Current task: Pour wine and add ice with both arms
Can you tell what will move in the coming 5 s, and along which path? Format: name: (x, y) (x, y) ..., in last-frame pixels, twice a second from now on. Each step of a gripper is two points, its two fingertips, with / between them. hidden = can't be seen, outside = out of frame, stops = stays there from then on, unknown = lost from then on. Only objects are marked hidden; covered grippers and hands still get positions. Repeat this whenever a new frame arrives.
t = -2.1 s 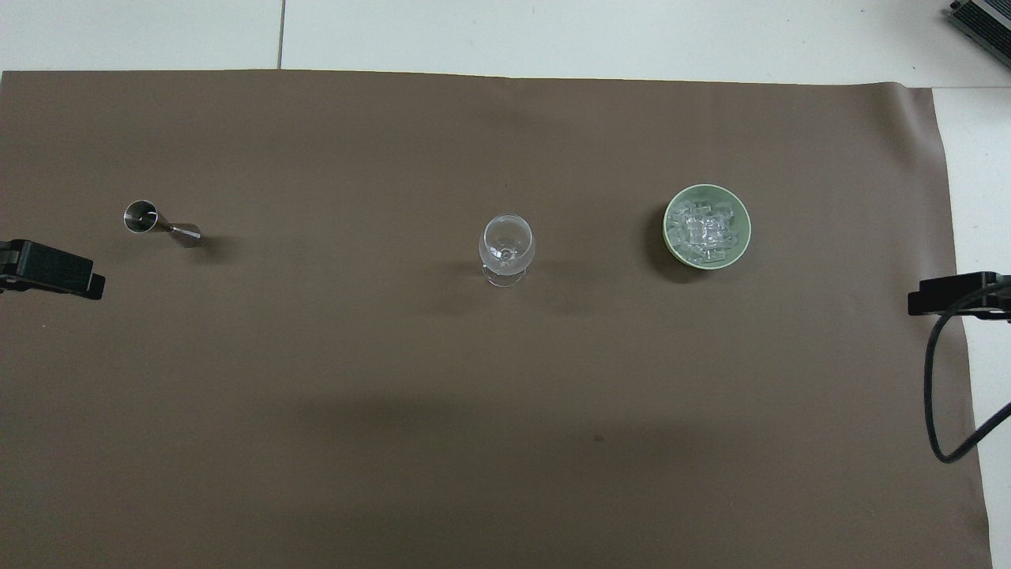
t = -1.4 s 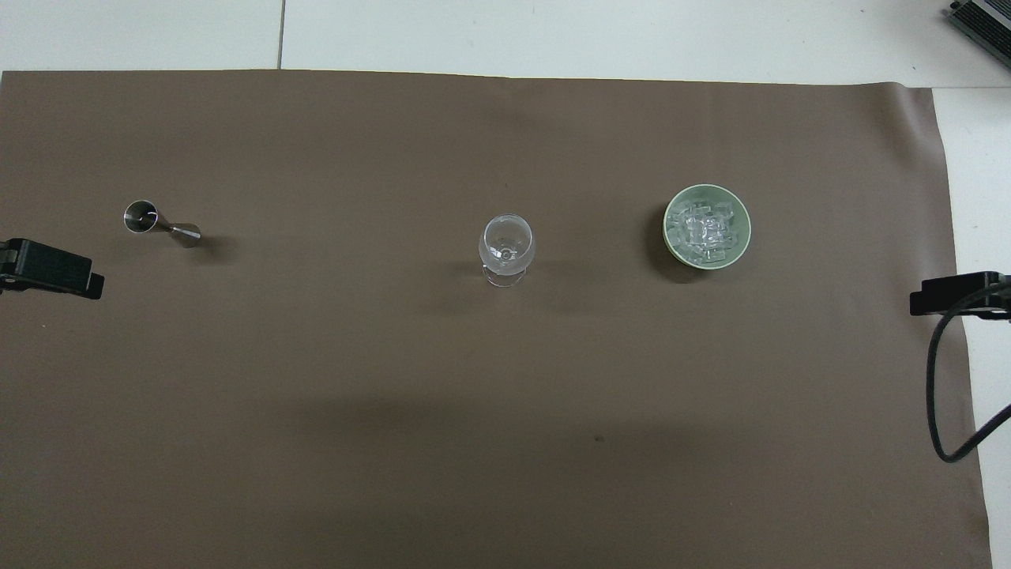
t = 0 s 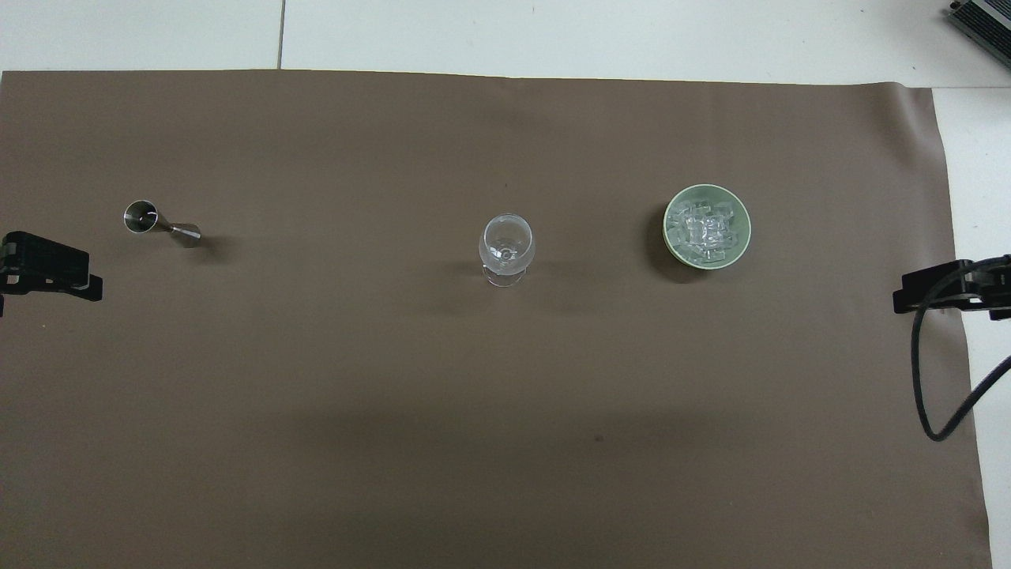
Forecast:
robot's left gripper: (92, 290)/outside (96, 292)/(3, 309) (83, 282)/outside (46, 255)/outside (47, 223)/(26, 298) (50, 225)/(45, 295) (61, 217)/(71, 280) (63, 229)/(81, 281) (101, 234)/(120, 285) (131, 215)/(153, 265) (141, 209)/(167, 256)
robot's right gripper: (994, 308)/(903, 301) outside/(923, 287) stops

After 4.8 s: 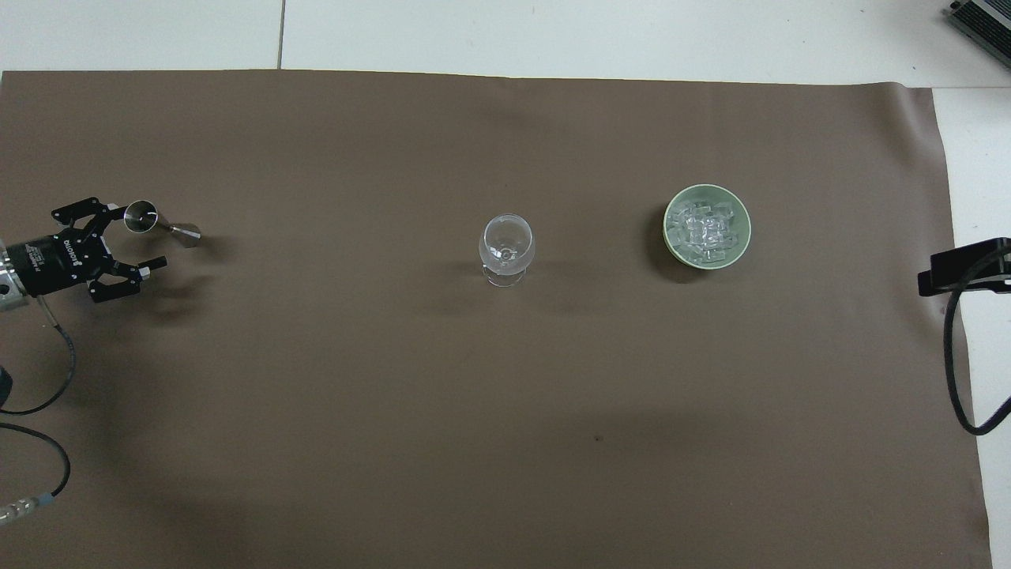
robot's left gripper: (140, 209)/(164, 257) (144, 207)/(172, 252) (151, 201)/(180, 244) (154, 201)/(183, 244) (156, 202)/(184, 242) (163, 205)/(185, 236) (168, 208)/(184, 231) (171, 211)/(182, 227) (173, 214)/(180, 223) stops

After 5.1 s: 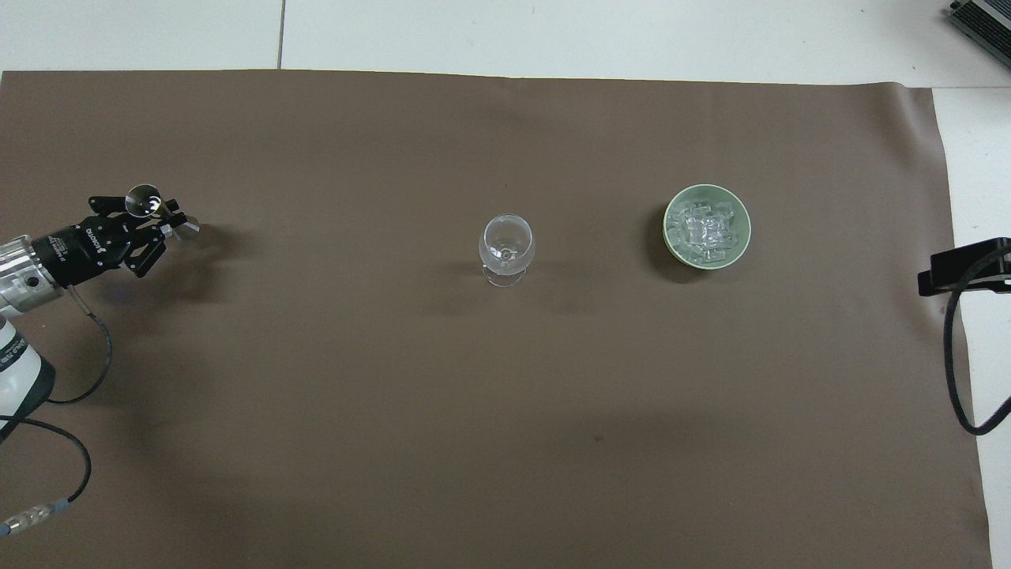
steel double-cone jigger: (164, 213) (174, 194) (190, 183) (226, 183) (273, 185) (320, 196) (360, 196) (398, 202) (423, 209) (442, 215) (449, 209)
robot's left gripper: (176, 203)/(183, 213) (187, 183)/(194, 195) (208, 174)/(214, 187) (238, 169)/(244, 182) (288, 177)/(294, 190) (332, 186)/(339, 200) (370, 186)/(377, 200) (406, 191)/(415, 205) (430, 200)/(439, 213) (448, 209)/(457, 222) (455, 195)/(464, 209)

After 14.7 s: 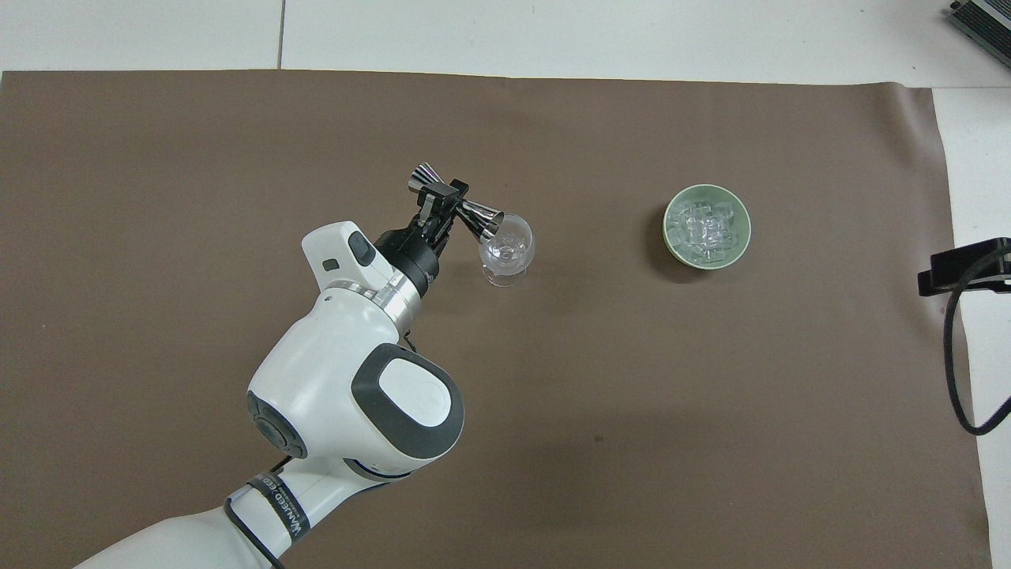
steel double-cone jigger: (458, 201) (456, 196) (454, 190) (453, 187) (453, 186) (453, 186) (453, 186) (449, 182) (444, 181) (443, 185) (434, 190)
robot's left gripper: (460, 181)/(457, 193) (458, 177)/(456, 189) (457, 170)/(454, 182) (457, 167)/(454, 179) (456, 165)/(453, 177) (456, 165)/(454, 177) (456, 165)/(453, 177) (452, 162)/(449, 174) (447, 158)/(445, 171) (454, 166)/(454, 181) (441, 169)/(443, 185)
robot's right gripper: outside/(929, 284) outside/(930, 284) outside/(936, 284) outside/(942, 275) outside/(930, 275) (986, 287)/(898, 275) (941, 276)/(861, 265) (885, 254)/(811, 246) (852, 254)/(783, 244) (817, 250)/(751, 240) (781, 239)/(721, 230)

